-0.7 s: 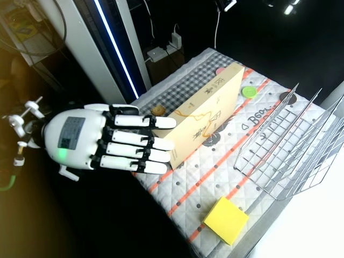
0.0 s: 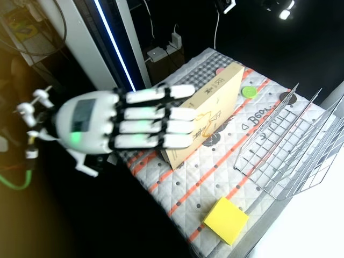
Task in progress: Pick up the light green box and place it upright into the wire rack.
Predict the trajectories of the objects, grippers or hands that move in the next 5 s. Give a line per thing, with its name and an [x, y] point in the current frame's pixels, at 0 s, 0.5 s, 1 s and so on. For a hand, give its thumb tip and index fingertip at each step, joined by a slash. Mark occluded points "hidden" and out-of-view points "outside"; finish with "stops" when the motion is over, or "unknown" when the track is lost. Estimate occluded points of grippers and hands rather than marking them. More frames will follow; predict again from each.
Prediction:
pale cardboard box with Chinese lettering: [200, 114] [200, 114] [200, 114] [204, 106] [214, 93] [237, 77] [260, 61] [272, 73] [276, 86] [275, 99] [273, 114]
white five-fingered robot hand: [164, 88]/[194, 90] [172, 99]/[213, 96] [180, 111]/[224, 109] [187, 107]/[219, 113] [196, 89]/[228, 96] [218, 70]/[254, 77] [239, 51]/[281, 58] [258, 64]/[299, 70] [265, 80]/[301, 86] [270, 91]/[309, 93] [277, 99]/[325, 93]

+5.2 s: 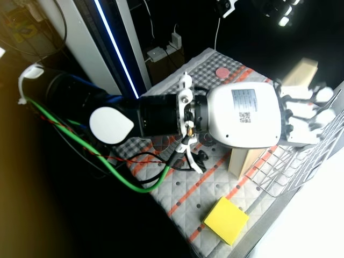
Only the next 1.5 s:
white five-fingered robot hand: [279, 102]/[332, 93] [226, 90]/[275, 88] [172, 78]/[219, 83] [139, 70]/[185, 81]

